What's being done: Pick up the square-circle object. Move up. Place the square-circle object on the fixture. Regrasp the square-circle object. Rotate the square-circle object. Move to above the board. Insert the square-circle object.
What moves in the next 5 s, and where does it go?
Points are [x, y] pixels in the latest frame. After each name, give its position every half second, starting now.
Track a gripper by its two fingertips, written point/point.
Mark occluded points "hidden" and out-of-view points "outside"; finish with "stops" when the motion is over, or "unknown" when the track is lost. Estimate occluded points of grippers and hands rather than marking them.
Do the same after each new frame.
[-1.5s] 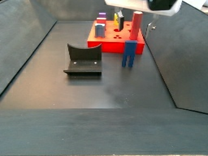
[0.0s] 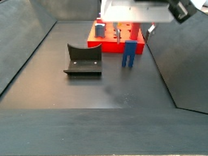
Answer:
blue two-legged square-circle object: [129, 53] [132, 51] [136, 43] [144, 28] [151, 13] [155, 4] hidden hidden hidden hidden [131, 2]
gripper: [120, 42]/[144, 42] [123, 52]/[137, 52] [130, 44]/[141, 44] [137, 27]/[148, 26] [144, 6]/[157, 6] outside outside outside outside outside outside

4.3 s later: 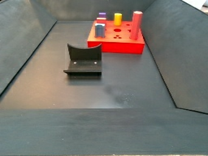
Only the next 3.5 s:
blue two-legged square-circle object: hidden [130, 1] [132, 4] [131, 7] [132, 13] [132, 14] [131, 13] [134, 15]
gripper: outside outside outside [127, 4]/[135, 4] [127, 12]/[135, 12] stops

